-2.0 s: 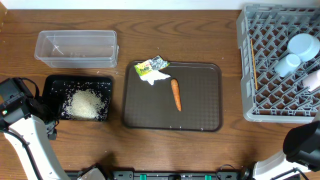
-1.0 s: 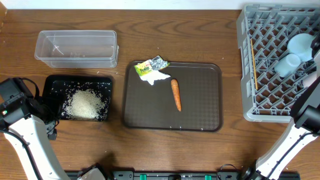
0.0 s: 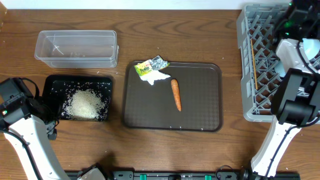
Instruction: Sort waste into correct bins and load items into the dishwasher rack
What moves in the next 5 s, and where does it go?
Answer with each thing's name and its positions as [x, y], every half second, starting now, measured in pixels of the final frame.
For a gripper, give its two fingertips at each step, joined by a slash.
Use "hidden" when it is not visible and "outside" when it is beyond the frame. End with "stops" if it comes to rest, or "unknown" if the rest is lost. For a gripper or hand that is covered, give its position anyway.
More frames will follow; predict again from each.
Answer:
robot's left gripper: [54, 128]/[61, 101] [54, 128]/[61, 101] [54, 128]/[61, 101] [54, 128]/[61, 101] [54, 128]/[61, 101] [54, 128]/[61, 101] [54, 128]/[61, 101] [54, 128]/[61, 101] [73, 118]/[79, 92] [121, 90]/[143, 81] [131, 63]/[156, 59]
robot's right gripper: outside [301, 17]/[315, 19] [284, 11]/[297, 17] [273, 1]/[293, 10] outside [174, 38]/[191, 38] [155, 59]/[179, 50] [206, 45]/[232, 48] [244, 43]/[269, 54] stops

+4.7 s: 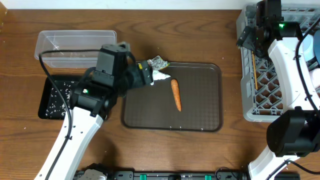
crumpled white napkin: [154, 76] [154, 76] [154, 76] [154, 77] [153, 78] hidden hidden hidden [92, 55] stops
robot's left gripper: [128, 72]/[152, 66] [132, 78]/[156, 77] [140, 69]/[163, 67] [144, 82]/[163, 78] [150, 82]/[151, 82] [146, 70]/[147, 70] [117, 33]/[118, 33] [73, 40]/[93, 25] [118, 53]/[139, 42] [150, 65]/[171, 71] [152, 66]/[164, 72]

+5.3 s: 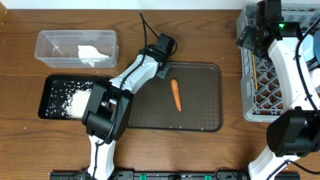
orange carrot: [176, 94] [176, 94] [176, 94] [176, 94] [176, 94] [176, 94] [175, 95] [173, 96] [161, 90] [89, 80] [80, 92]
robot's left gripper: [154, 67]/[155, 67] [132, 18]/[133, 19] [79, 29]/[97, 24] [123, 50]/[142, 45] [162, 86]/[185, 84] [166, 92]/[186, 88] [169, 92]/[180, 90] [169, 95]/[176, 93] [156, 86]/[161, 84] [81, 79]/[85, 75] [75, 92]/[79, 87]

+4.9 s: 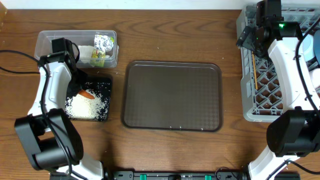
orange carrot: [79, 91] [84, 96] stops
robot's left gripper: [74, 92]/[78, 87] [74, 98]/[81, 89] [72, 100]/[80, 90] [70, 111]/[80, 97] [81, 142]/[97, 119] [82, 144]/[99, 121] [102, 100]/[126, 98] [104, 100]/[128, 103] [97, 102]/[122, 103] stops

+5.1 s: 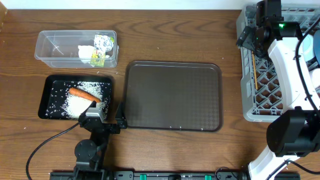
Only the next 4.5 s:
robot's right gripper: [245, 43]/[269, 55] [245, 43]/[269, 55] [253, 39]/[281, 50] [253, 56]/[280, 68] [250, 81]/[273, 89] [247, 94]/[271, 100] [242, 101]/[271, 103] stops

